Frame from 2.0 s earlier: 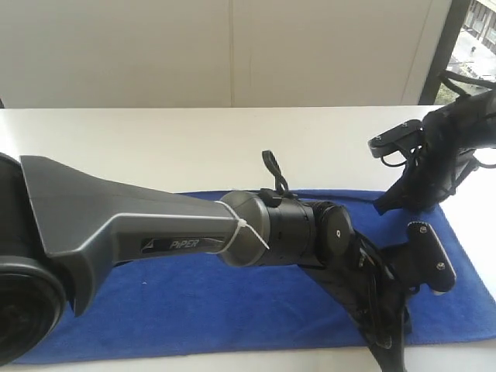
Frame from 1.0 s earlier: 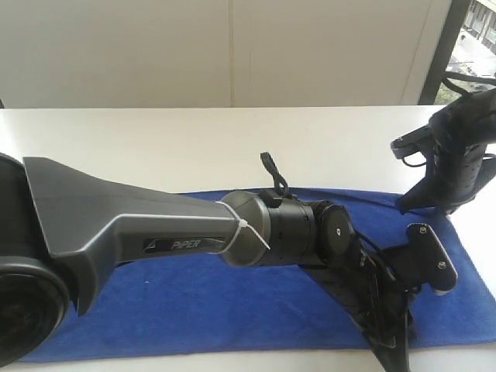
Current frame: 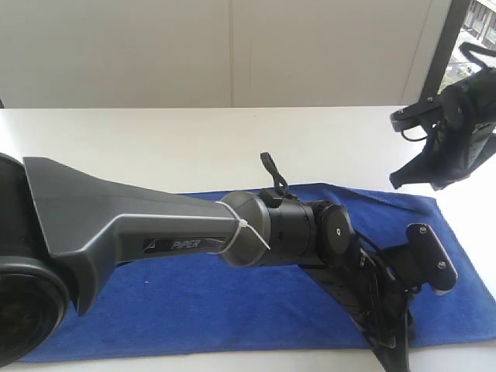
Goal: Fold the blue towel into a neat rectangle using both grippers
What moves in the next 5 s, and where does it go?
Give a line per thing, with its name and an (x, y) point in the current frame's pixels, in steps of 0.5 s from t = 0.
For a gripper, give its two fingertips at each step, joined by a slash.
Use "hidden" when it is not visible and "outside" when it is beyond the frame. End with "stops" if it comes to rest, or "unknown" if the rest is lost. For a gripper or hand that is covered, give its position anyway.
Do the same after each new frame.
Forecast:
robot's right gripper: (435, 189)/(435, 189) (416, 210)/(425, 203) (409, 215)/(419, 205) (406, 208)/(413, 201) (410, 204)/(410, 204) (375, 193)/(388, 178) (361, 193)/(376, 175) (361, 186)/(377, 168) (371, 198)/(388, 177) (377, 191)/(392, 168) (376, 180)/(392, 157)

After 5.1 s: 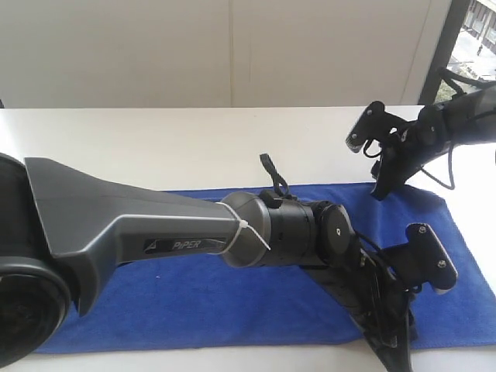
robot's left gripper: (410, 343)/(411, 346) (410, 343)/(412, 346) (410, 343)/(412, 346) (410, 343)/(412, 346) (414, 337)/(416, 340) (344, 242)/(346, 245) (78, 310)/(79, 313) (54, 328)/(55, 330) (62, 279)/(64, 281) (46, 201)/(48, 203) (65, 197)/(67, 198)
robot's right gripper: (378, 180)/(393, 157) (410, 144)/(428, 129) (420, 192)/(420, 192) (423, 187)/(423, 187) (450, 156)/(451, 156) (470, 138)/(470, 138) (465, 262)/(465, 262) (460, 255)/(460, 255) (459, 255)/(460, 255) (453, 254)/(453, 254) (452, 251)/(452, 251)

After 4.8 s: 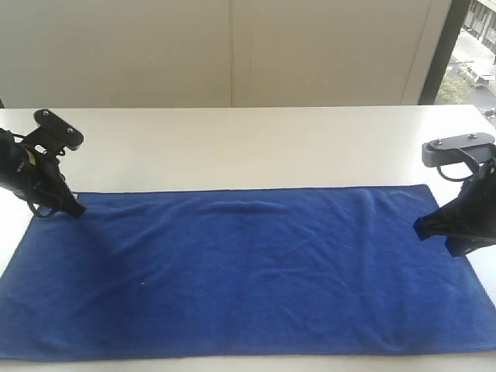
robot's left gripper: (61, 192)/(63, 193) (70, 193)/(72, 194) (53, 178)/(55, 179) (58, 129)/(61, 131) outside outside outside stops
robot's right gripper: (452, 251)/(452, 251) (452, 251)/(452, 251) (450, 242)/(450, 242) (439, 252)/(439, 252) (437, 227)/(437, 227) (444, 245)/(444, 245) (460, 241)/(460, 241) (461, 236)/(461, 236) (440, 231)/(458, 227) (437, 223)/(475, 220) (430, 233)/(463, 230)

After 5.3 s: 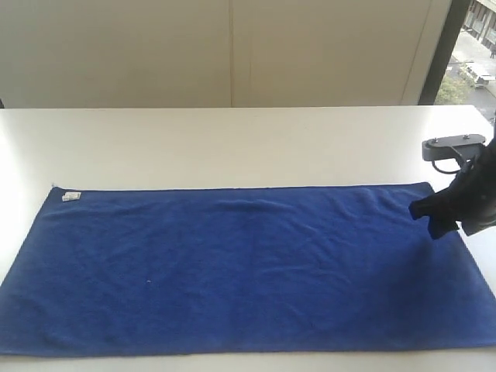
blue towel: (247, 274) (247, 274) (264, 270) (264, 270) (238, 269) (195, 268) (165, 267) (165, 266) (194, 265) (233, 263) (266, 262)
robot's right gripper: (432, 236)/(465, 232) (432, 246)/(462, 243) (463, 246)/(466, 245) (467, 221)/(469, 221) (302, 189)/(304, 189) (135, 200)/(136, 200) (89, 223)/(105, 218) (156, 194)/(179, 180) (243, 242)/(243, 242) (307, 242)/(307, 242) (334, 235)/(334, 234)

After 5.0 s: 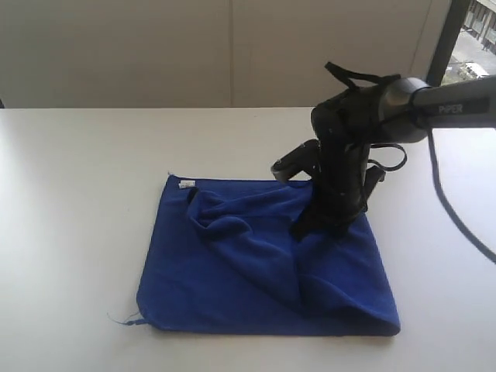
robot's left gripper: outside outside (96, 232)/(97, 234) (156, 194)/(157, 199) (169, 183)/(180, 213) (173, 186)/(185, 215) (181, 181)/(196, 209) (187, 193)/(192, 201) (189, 168)/(191, 171) stops
robot's right gripper: (334, 235)/(334, 234) (274, 205)/(296, 189) (276, 206)/(298, 190) (281, 202)/(303, 187) (280, 202)/(302, 187) (281, 215)/(303, 201) (280, 212)/(302, 197) (280, 212)/(302, 197) (282, 220)/(304, 204) (278, 227)/(300, 206) (269, 222)/(288, 206)

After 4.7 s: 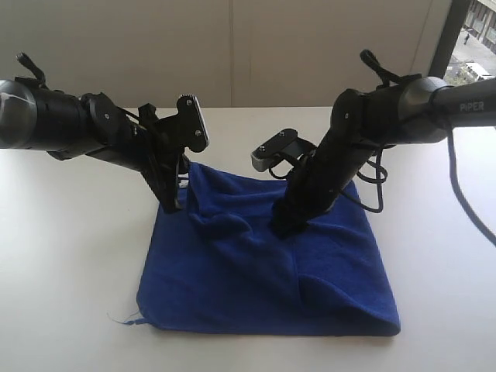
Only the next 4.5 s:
blue towel: (265, 260) (265, 260) (265, 260) (265, 260) (264, 260) (263, 260) (263, 260) (263, 259) (263, 259) (263, 250)
robot's left gripper: (189, 166)/(190, 169) (189, 167)/(190, 170) (189, 167)/(190, 170) (189, 167)/(190, 170) (189, 166)/(190, 169) (189, 167)/(191, 170) (189, 168)/(191, 171) (189, 168)/(191, 171) (189, 167)/(191, 170) (190, 106)/(191, 109)
robot's right gripper: (275, 233)/(297, 214) (270, 219)/(283, 208) (271, 230)/(284, 219) (276, 224)/(279, 222) (276, 197)/(277, 197) (271, 219)/(282, 210) (269, 212)/(281, 203) (272, 219)/(279, 214) (282, 185)/(282, 184) (298, 143)/(299, 143)

